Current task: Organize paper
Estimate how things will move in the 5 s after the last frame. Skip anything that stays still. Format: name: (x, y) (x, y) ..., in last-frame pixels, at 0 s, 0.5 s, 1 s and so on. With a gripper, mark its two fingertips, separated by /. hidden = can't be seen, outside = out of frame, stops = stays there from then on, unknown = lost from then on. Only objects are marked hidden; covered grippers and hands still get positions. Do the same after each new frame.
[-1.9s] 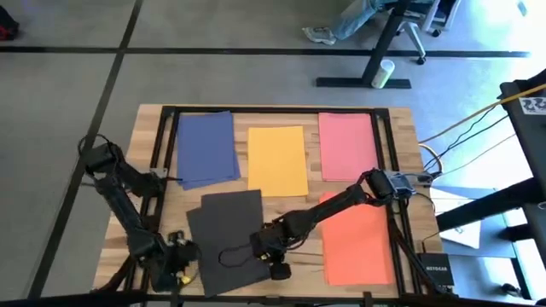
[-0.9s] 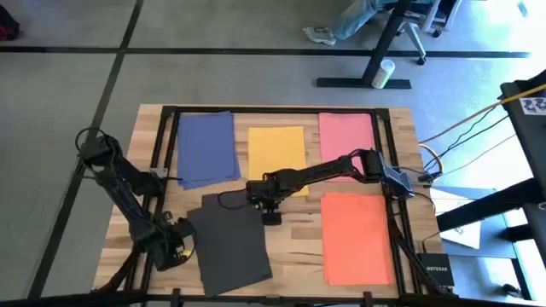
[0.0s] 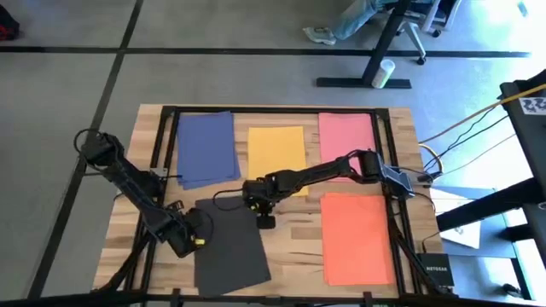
left gripper: (191, 224)/(200, 241) (194, 220)/(202, 237) (193, 217)/(201, 234) (193, 217)/(201, 234) (193, 217)/(201, 234) (192, 219)/(201, 236) (191, 221)/(199, 239) (188, 226)/(195, 245) (188, 243)/(192, 262) (192, 249)/(196, 269) (194, 250)/(198, 269)
right gripper: (254, 204)/(256, 213) (255, 207)/(257, 217) (255, 208)/(257, 217) (255, 208)/(257, 217) (255, 209)/(257, 218) (257, 211)/(259, 221) (259, 213)/(261, 223) (262, 214)/(264, 225) (271, 232)/(276, 250) (272, 241)/(278, 262) (272, 243)/(277, 264)

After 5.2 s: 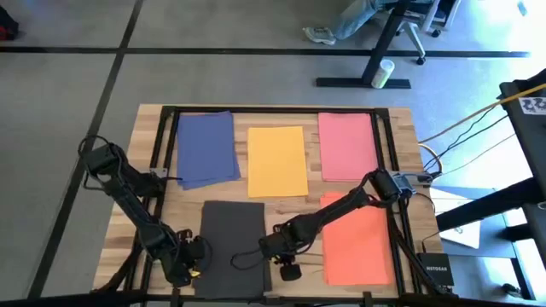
black paper stack: (232, 248) (232, 249) (233, 251) (232, 250) (231, 249) (230, 248) (226, 247) (224, 246) (224, 246) (216, 247) (210, 248)
left gripper: (195, 251)/(199, 269) (196, 252)/(200, 270) (198, 255)/(200, 275) (198, 257)/(200, 276) (198, 258)/(200, 278) (198, 259)/(200, 278) (198, 255)/(200, 275) (201, 250)/(202, 271) (211, 242)/(214, 262) (206, 240)/(211, 261) (198, 242)/(204, 262)
right gripper: (271, 244)/(276, 264) (269, 246)/(274, 267) (268, 249)/(273, 269) (266, 251)/(270, 267) (264, 253)/(268, 266) (261, 254)/(265, 265) (259, 252)/(262, 262) (257, 249)/(260, 258) (264, 246)/(266, 256) stops

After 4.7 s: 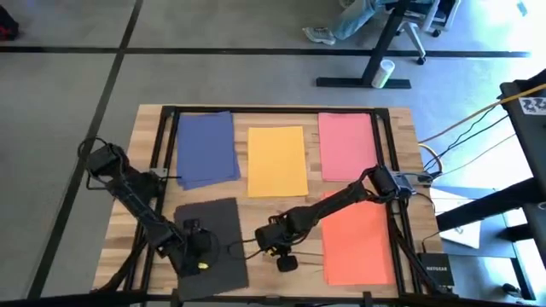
left gripper: (200, 241)/(206, 262) (197, 242)/(202, 262) (194, 242)/(199, 263) (190, 242)/(195, 263) (189, 240)/(194, 261) (188, 241)/(194, 264) (195, 230)/(201, 253) (197, 211)/(202, 232) (196, 188)/(202, 206) (193, 186)/(200, 203) (192, 184)/(198, 200)
right gripper: (267, 246)/(270, 255) (267, 246)/(270, 255) (267, 246)/(270, 255) (267, 246)/(270, 255) (267, 246)/(270, 255) (267, 246)/(270, 255) (271, 237)/(278, 258) (280, 225)/(287, 250) (282, 207)/(285, 233) stops

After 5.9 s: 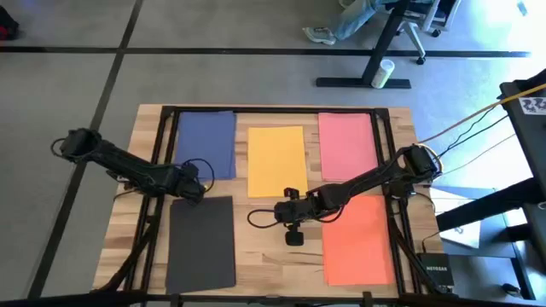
left gripper: (191, 181)/(196, 194) (208, 178)/(211, 194) (225, 174)/(229, 191) (225, 175)/(229, 192) (225, 176)/(229, 192) (230, 176)/(233, 192) (226, 178)/(230, 194) (225, 180)/(228, 196) (232, 173)/(235, 190) (235, 170)/(239, 187) (232, 172)/(235, 189)

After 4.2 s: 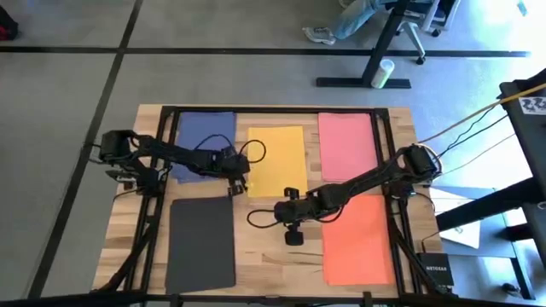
left gripper: (236, 168)/(241, 185) (235, 171)/(238, 188) (230, 173)/(234, 190) (230, 175)/(233, 192) (232, 172)/(236, 189) (234, 167)/(237, 184) (233, 168)/(236, 185) (233, 169)/(236, 186) (232, 174)/(235, 191) (227, 176)/(229, 193) (217, 176)/(218, 193)

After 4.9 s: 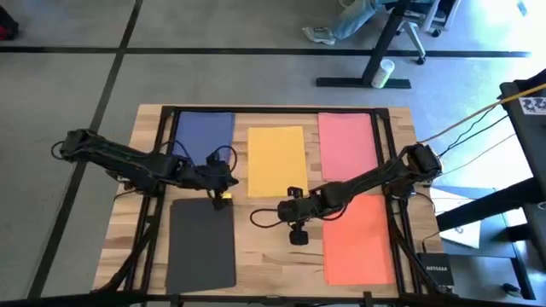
left gripper: (219, 176)/(219, 194) (210, 178)/(211, 192) (205, 178)/(206, 188) (209, 179)/(210, 188) (212, 182)/(213, 188) (206, 185)/(208, 194) (195, 188)/(198, 198) (195, 184)/(198, 194) (195, 180)/(197, 189) (201, 171)/(203, 181) (207, 162)/(210, 173)

